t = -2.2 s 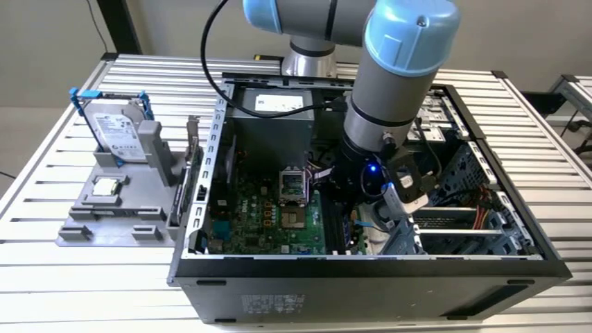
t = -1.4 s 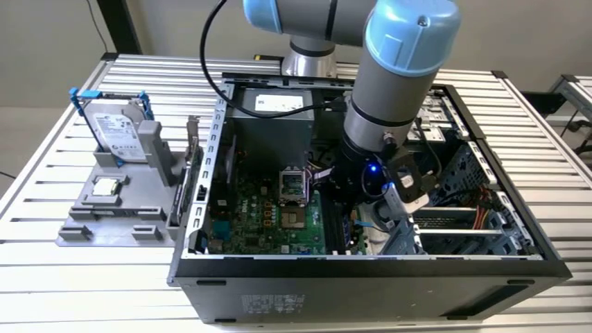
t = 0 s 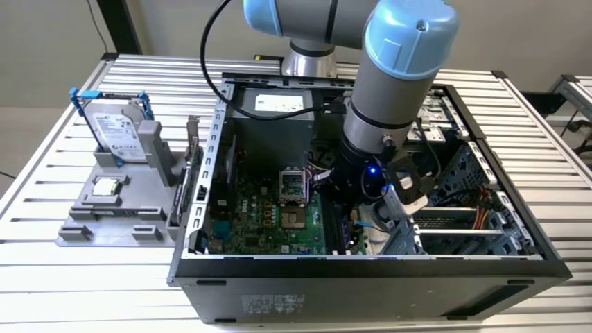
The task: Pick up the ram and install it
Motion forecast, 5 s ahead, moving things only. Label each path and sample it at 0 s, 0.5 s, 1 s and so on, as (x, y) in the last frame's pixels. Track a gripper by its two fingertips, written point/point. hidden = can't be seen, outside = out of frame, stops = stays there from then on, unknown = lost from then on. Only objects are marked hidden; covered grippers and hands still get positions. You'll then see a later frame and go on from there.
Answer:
gripper: (344, 213)/(344, 213) (343, 214)/(343, 214) (343, 214)/(343, 214) (343, 214)/(343, 214) (370, 210)/(320, 209) (371, 208)/(320, 207) (373, 203)/(321, 202) (376, 196)/(323, 195) (348, 200)/(348, 200) stops

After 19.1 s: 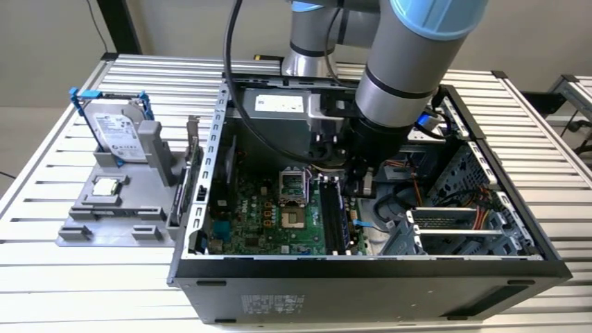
gripper: (346, 192)/(346, 192) (346, 193)/(346, 193) (346, 194)/(346, 194) (345, 195)/(345, 195) (346, 196)/(346, 196) (346, 198)/(346, 198) (345, 201)/(345, 201) stops

